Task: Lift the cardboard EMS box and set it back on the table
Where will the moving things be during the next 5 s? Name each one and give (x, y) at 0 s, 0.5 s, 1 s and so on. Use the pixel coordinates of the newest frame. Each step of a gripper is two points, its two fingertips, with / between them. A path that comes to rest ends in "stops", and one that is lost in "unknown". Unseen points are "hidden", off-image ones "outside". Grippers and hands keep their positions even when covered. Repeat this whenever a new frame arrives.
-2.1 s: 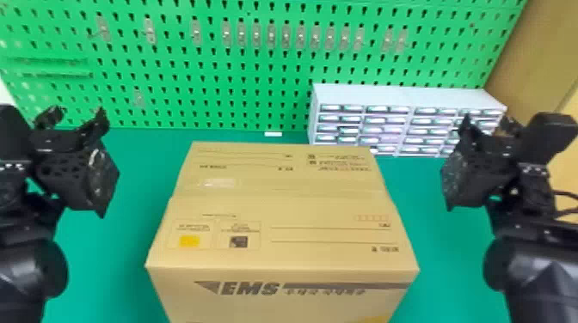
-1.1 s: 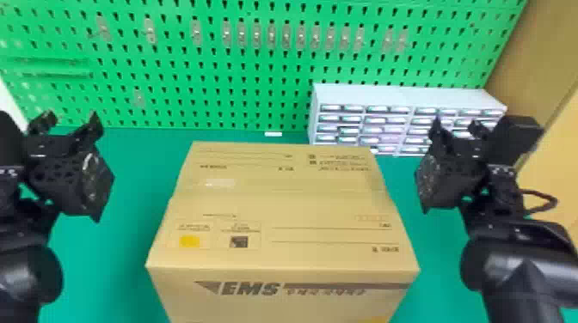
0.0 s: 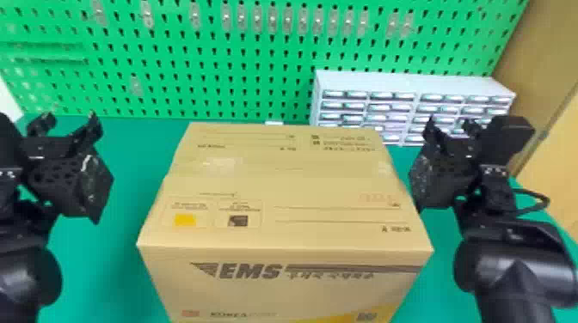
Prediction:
cardboard EMS box: (284, 228) (284, 219) (284, 217) (284, 217) (284, 214) (284, 214) (284, 214) (284, 214) (280, 213) (262, 211) (261, 211)
left gripper: (51, 114)/(93, 113) (51, 114)/(94, 113) (51, 114)/(94, 113) (51, 114)/(95, 114) (51, 114)/(95, 114) (55, 121)/(98, 121) (59, 129)/(101, 129) (69, 135)/(110, 135) (97, 133)/(137, 135) (106, 132)/(145, 133) (108, 131)/(147, 132)
right gripper: (430, 116)/(468, 120) (429, 117)/(468, 119) (429, 117)/(467, 119) (429, 116)/(468, 117) (430, 115)/(469, 117) (433, 127)/(471, 130) (436, 139)/(473, 142) (433, 148)/(470, 151) (409, 142)/(444, 144) (390, 135)/(426, 137) (387, 135)/(423, 137)

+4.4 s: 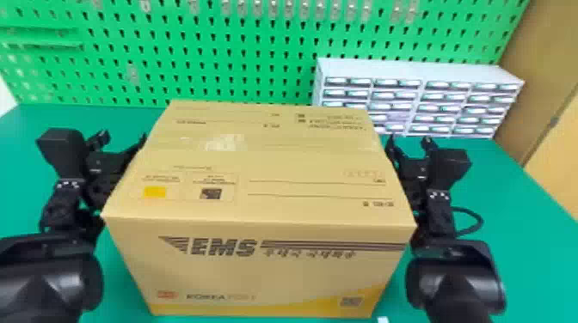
cardboard EMS box: (262, 211) (262, 211) (261, 210) (255, 197) (250, 179) (249, 171) (249, 171) (250, 177) (251, 189) (253, 202) (260, 219)
left gripper: (106, 132)/(144, 134) (108, 131)/(146, 132) (110, 130)/(148, 131) (101, 118)/(140, 121) (88, 102)/(128, 103) (83, 94)/(124, 95) (83, 93)/(124, 95) (84, 97)/(125, 98) (86, 107)/(126, 108) (88, 117)/(127, 117) (100, 135)/(139, 135)
right gripper: (390, 135)/(426, 137) (388, 135)/(424, 137) (386, 135)/(421, 137) (382, 121)/(418, 122) (383, 99)/(420, 99) (384, 90)/(422, 89) (385, 90)/(423, 89) (385, 95)/(423, 95) (385, 109)/(423, 109) (385, 123)/(422, 123) (386, 140)/(422, 142)

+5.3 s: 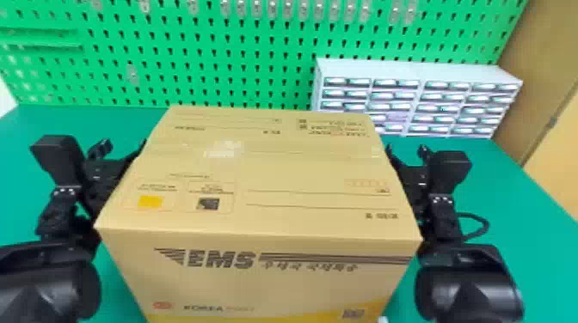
left gripper: (107, 141)/(146, 140) (69, 138)/(108, 136) (37, 136)/(80, 133) (25, 134)/(70, 131) (24, 133)/(69, 129) (23, 131)/(68, 127) (23, 129)/(68, 125) (23, 130)/(68, 126) (24, 129)/(68, 125) stops
right gripper: (387, 145)/(423, 146) (424, 143)/(462, 145) (459, 143)/(499, 149) (473, 144)/(514, 152) (473, 141)/(514, 148) (474, 141)/(516, 147) (475, 138)/(517, 143) (476, 140)/(517, 145) (477, 138)/(519, 144) stops

